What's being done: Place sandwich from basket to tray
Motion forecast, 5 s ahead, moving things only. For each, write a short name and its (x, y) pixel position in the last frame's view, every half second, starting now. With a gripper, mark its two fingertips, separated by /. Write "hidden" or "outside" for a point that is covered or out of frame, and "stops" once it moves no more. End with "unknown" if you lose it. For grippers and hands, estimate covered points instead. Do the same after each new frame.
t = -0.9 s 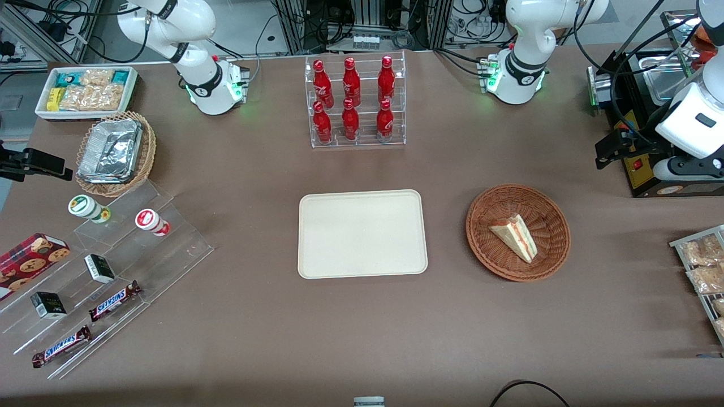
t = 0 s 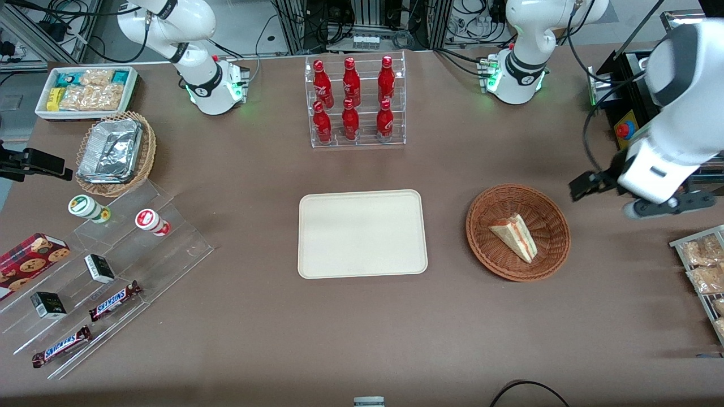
wrapped triangular sandwich: (515, 237) (515, 237) (515, 237) (515, 237) (519, 236) (503, 235) (442, 235) (365, 238) (358, 234) stops
gripper: (576, 196)/(617, 190) (533, 224)/(561, 207) (513, 230)/(534, 210) (502, 235)/(523, 216) (504, 235)/(514, 226) (515, 220)/(522, 215) (427, 212)/(434, 210) (356, 223)/(362, 222) (354, 221)/(360, 221) (352, 219)/(366, 219) (348, 218)/(382, 215)

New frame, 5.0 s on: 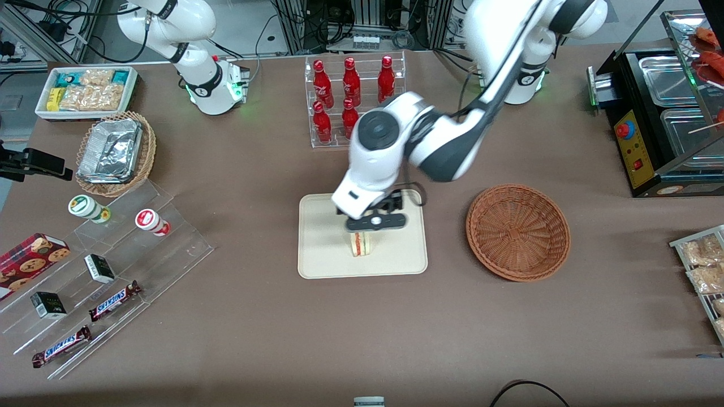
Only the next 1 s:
gripper: (350, 217)/(385, 214) (436, 213)/(475, 201) (550, 194)/(595, 187)

